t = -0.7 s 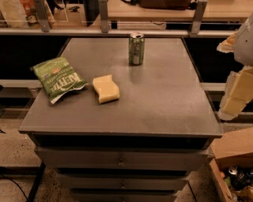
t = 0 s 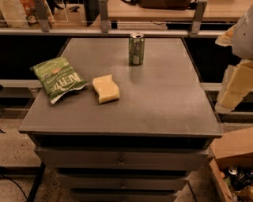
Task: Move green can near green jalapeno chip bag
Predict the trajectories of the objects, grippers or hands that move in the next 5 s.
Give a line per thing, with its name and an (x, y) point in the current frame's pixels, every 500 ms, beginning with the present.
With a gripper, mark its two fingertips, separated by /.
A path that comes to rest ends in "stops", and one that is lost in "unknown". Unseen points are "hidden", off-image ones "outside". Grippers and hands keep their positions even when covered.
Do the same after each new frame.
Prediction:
robot gripper: (221, 110)/(217, 42) (203, 85)/(202, 24) (185, 60)/(187, 6) (180, 58)/(184, 5) (164, 54)/(172, 1) (149, 50)/(159, 6) (139, 49)/(151, 12) (133, 50)/(147, 19) (132, 51)/(148, 22) (129, 55)/(144, 29) (127, 53)/(136, 34)

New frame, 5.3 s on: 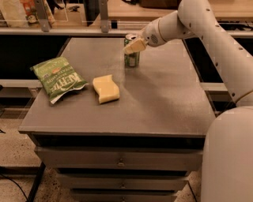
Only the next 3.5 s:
green soda can: (132, 50) (130, 50) (126, 46) (116, 40) (103, 41) (96, 45) (89, 52) (88, 57)
robot gripper: (125, 51)/(130, 37) (123, 50)/(127, 38) (119, 45)/(123, 34) (109, 40)/(113, 29) (96, 41)/(99, 29) (88, 46)/(91, 34) (83, 53)/(85, 40) (84, 63)/(86, 34)

